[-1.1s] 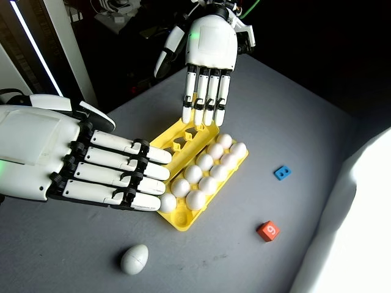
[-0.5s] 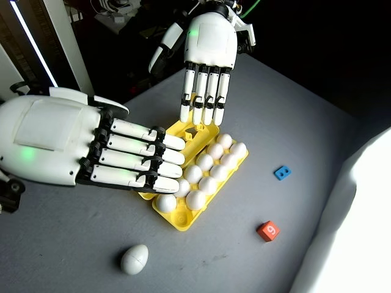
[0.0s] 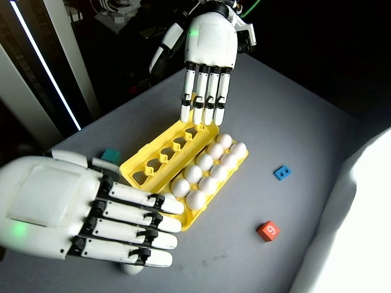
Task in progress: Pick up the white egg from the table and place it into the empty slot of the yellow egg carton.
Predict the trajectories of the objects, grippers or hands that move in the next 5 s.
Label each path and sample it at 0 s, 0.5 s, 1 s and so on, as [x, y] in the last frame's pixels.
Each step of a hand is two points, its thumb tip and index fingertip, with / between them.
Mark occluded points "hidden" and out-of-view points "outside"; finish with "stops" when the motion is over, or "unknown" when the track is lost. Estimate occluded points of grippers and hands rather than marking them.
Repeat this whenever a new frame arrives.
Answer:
white egg: [134, 259] hidden [134, 259] [134, 259] [134, 259] [135, 259] [141, 254] [155, 239] [174, 212] [182, 201] [185, 203]
left robot hand: [122, 173]/[183, 209] [117, 211]/[187, 234] [122, 226]/[175, 261] [126, 235]/[168, 270] [127, 240]/[160, 269] [129, 244]/[156, 267] [133, 242]/[158, 262] [146, 227]/[171, 250] [165, 202]/[192, 223] [172, 191]/[199, 210] [178, 185]/[208, 206]
right robot hand: [152, 73]/[185, 121] [154, 74]/[187, 122] [155, 74]/[187, 122] [158, 75]/[190, 122] stops

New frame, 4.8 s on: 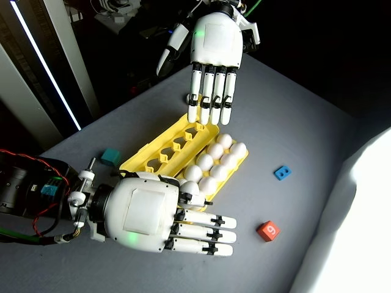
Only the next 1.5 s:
white egg: [187, 193] [182, 216] stops
left robot hand: [177, 185]/[204, 203] [178, 185]/[214, 212] [168, 195]/[209, 227] [120, 175]/[161, 208]

